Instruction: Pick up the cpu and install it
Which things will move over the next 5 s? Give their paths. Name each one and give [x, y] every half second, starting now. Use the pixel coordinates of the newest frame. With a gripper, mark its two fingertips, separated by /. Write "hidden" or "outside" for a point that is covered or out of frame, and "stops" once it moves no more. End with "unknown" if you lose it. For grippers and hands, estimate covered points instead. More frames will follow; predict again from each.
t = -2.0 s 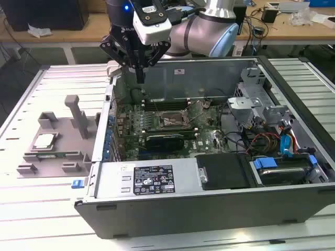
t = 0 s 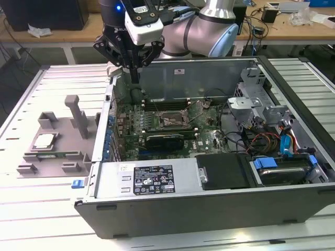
gripper: [137, 82]/[137, 82] [132, 82]/[132, 82] [128, 82]/[128, 82] [125, 82]/[125, 82] [121, 82]/[121, 82] [117, 82]/[117, 82] [110, 82]/[109, 82] [102, 82]/[102, 82] [95, 82]/[95, 82] [90, 82]/[90, 82] [85, 82]/[84, 82]

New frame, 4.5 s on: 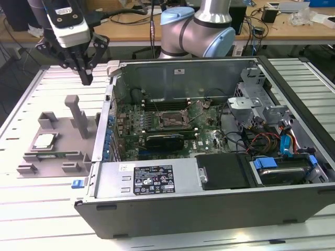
gripper: [90, 82]/[90, 82] [85, 82]/[84, 82] [76, 83]/[76, 83] [68, 83]/[68, 83] [64, 83]/[63, 83] [57, 83]/[57, 83] [50, 83]/[50, 83] [45, 83]/[44, 83] [37, 83]/[37, 83] [30, 85]/[29, 85] [32, 90]/[32, 90]

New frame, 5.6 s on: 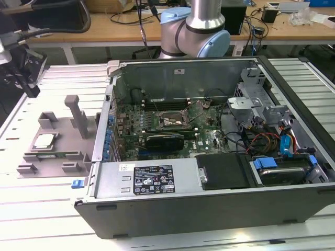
gripper: [35, 95]/[35, 95] [37, 98]/[36, 98] [37, 100]/[37, 100] [39, 105]/[39, 105] [40, 106]/[40, 106] [40, 107]/[40, 107] [41, 108]/[40, 108] [41, 109]/[41, 109] [41, 110]/[41, 110] stops

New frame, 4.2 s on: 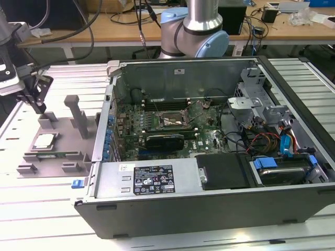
gripper: [41, 110]/[41, 110] [42, 111]/[41, 111] [43, 113]/[42, 113] [42, 117]/[41, 117] [40, 119]/[40, 119] [39, 120]/[39, 120] [38, 122]/[38, 122] [38, 125]/[38, 125] [40, 128]/[40, 128] [41, 131]/[41, 131] [41, 134]/[41, 134]

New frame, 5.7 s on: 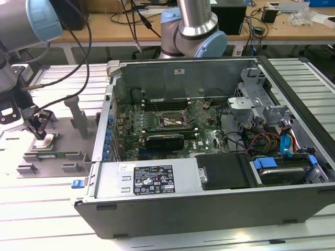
gripper: [42, 136]/[41, 136] [43, 136]/[40, 136] [49, 136]/[34, 136] [51, 135]/[30, 136] [52, 137]/[32, 137] [53, 138]/[32, 138] [54, 139]/[33, 140] stops

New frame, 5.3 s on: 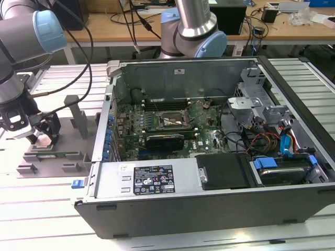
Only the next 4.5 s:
silver square CPU: [44, 141] [44, 141] [44, 141] [44, 141] [44, 140] [43, 140] [42, 139] [40, 137] [38, 135] [37, 133]
gripper: [55, 140]/[35, 140] [54, 140]/[34, 140] [54, 140]/[34, 140] [54, 140]/[34, 140] [52, 140]/[36, 140] [52, 140]/[36, 140] [51, 138]/[35, 139] [50, 136]/[33, 137] [49, 134]/[32, 134] [47, 132]/[30, 132]

